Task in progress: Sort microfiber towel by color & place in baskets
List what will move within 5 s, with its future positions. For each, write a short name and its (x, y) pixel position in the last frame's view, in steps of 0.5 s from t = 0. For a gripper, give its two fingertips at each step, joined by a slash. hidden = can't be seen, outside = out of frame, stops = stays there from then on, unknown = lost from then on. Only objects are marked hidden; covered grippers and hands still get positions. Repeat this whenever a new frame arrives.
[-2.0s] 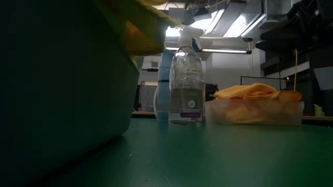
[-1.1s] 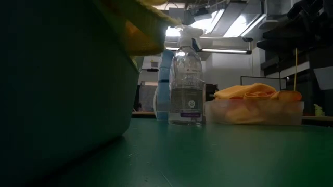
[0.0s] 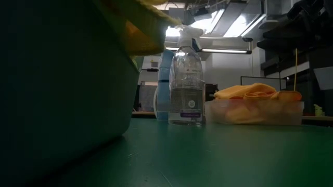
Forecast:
yellow microfiber towel: (137, 25) (137, 25) (137, 25) (142, 26) (146, 26) stops
right gripper: (263, 35)/(255, 45) (264, 34)/(258, 44) (263, 38)/(258, 49) (263, 38)/(258, 49) (263, 38)/(258, 49) (263, 38)/(258, 49) (263, 38)/(258, 49) (263, 38)/(258, 49) (262, 45)/(260, 47) stops

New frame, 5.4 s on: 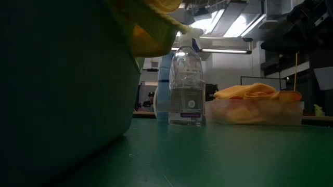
right gripper: (262, 44)/(261, 47) (261, 45)/(260, 48) (261, 47)/(260, 50) (261, 48)/(260, 50) (261, 50)/(260, 52) (260, 51)/(260, 54) (260, 52)/(259, 54) (259, 51)/(258, 53) (258, 48)/(258, 50) (258, 42)/(257, 45) (258, 45)/(257, 47)

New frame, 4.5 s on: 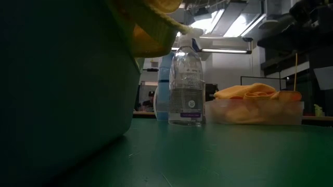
right gripper: (258, 42)/(257, 45) (258, 45)/(257, 47) (259, 52)/(258, 55) (254, 59)/(253, 61) (256, 55)/(255, 58) (259, 50)/(259, 53) stops

